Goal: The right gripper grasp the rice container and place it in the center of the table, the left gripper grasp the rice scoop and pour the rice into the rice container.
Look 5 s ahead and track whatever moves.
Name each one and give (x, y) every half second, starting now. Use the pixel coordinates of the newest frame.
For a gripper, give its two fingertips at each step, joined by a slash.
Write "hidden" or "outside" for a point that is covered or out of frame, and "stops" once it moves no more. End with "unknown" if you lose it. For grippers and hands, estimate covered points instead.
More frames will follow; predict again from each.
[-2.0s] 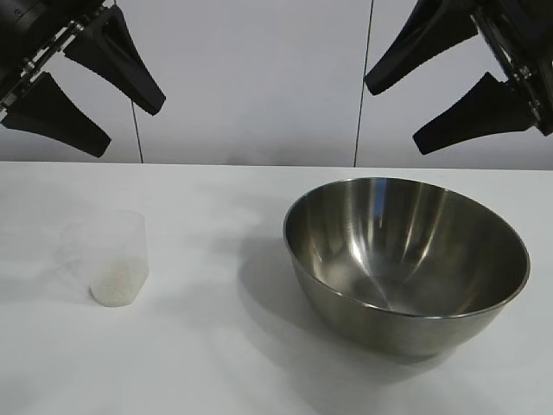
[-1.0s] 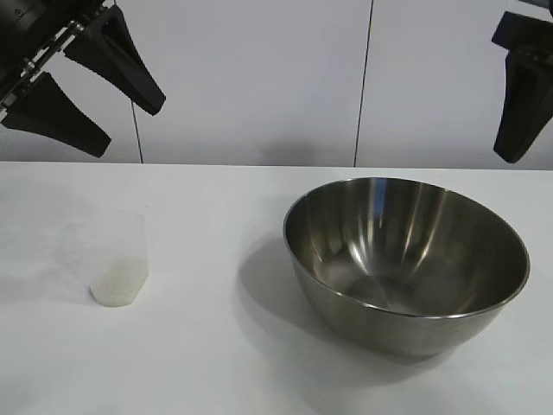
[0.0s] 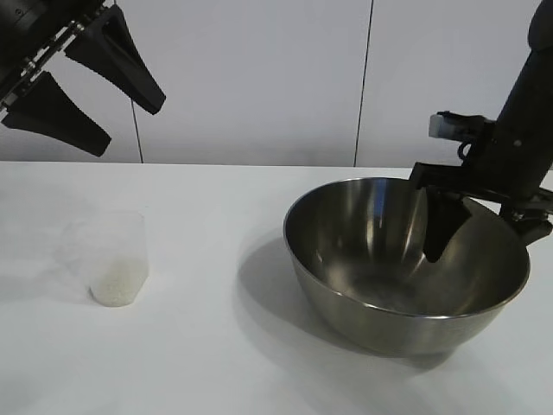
stainless steel bowl: (406, 265) (366, 258) (307, 230) (247, 271) (245, 265) stops
right gripper: (431, 259)/(513, 252) (446, 258)/(462, 255) (394, 235)/(410, 232) (340, 276)/(357, 272) (319, 235)/(380, 247) (405, 126)/(473, 138) outside outside outside outside outside

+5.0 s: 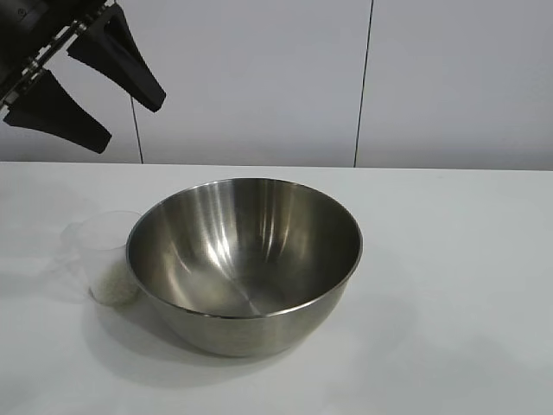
left gripper: (160, 104)/(105, 146) outside outside outside outside outside outside (57, 258)/(30, 285) (35, 286)/(5, 316) (46, 263)/(8, 291) (53, 264)/(13, 291)

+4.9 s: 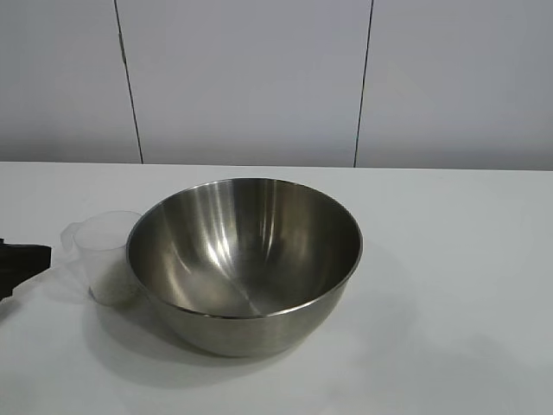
clear plastic rice scoop: (110, 257) (110, 257) (110, 257) (110, 257) (110, 254) (110, 254) (109, 254) (107, 253) (105, 252) (101, 218) (89, 153)
left gripper: (50, 257)/(10, 285) (61, 286)/(22, 311) (73, 284)/(41, 307) (78, 267)/(51, 289) (79, 249)/(54, 268) (79, 250)/(54, 269) (82, 247)/(56, 266) (81, 245)/(58, 268) (82, 234)/(62, 252) (72, 201)/(55, 219) (55, 133)/(36, 157)

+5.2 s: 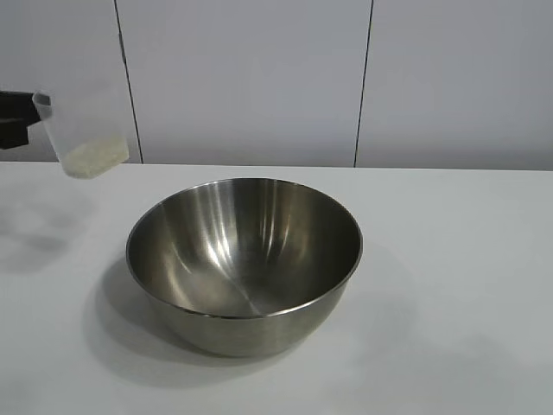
clear plastic rice scoop: (84, 128) (158, 116) (192, 126) (177, 121) (177, 117) (207, 193) (191, 190) (171, 118) (121, 132) (71, 146) (54, 190)
left gripper: (48, 106)/(29, 134) (124, 77)/(97, 132) (176, 73)/(161, 187) (151, 86)/(127, 207) (147, 78)/(117, 195) (219, 129)/(215, 30) (210, 130)/(236, 55) (178, 73)/(149, 7) (105, 95)/(97, 69) (32, 116)/(44, 130) (8, 170)/(26, 198)

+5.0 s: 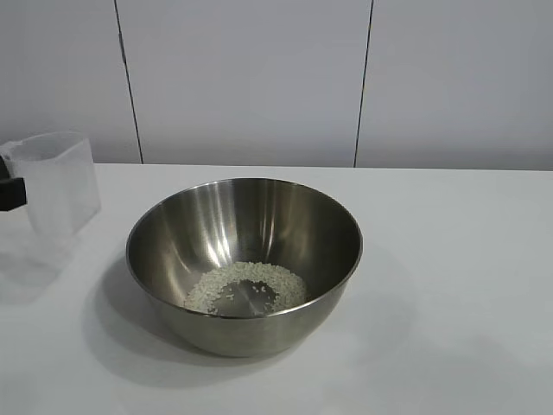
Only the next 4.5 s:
clear plastic rice scoop: (54, 183) (59, 261) (53, 271) stops
left gripper: (7, 164)/(25, 193) (21, 240)/(41, 262) (15, 254)/(34, 275) (2, 278)/(5, 307) outside outside outside outside outside outside

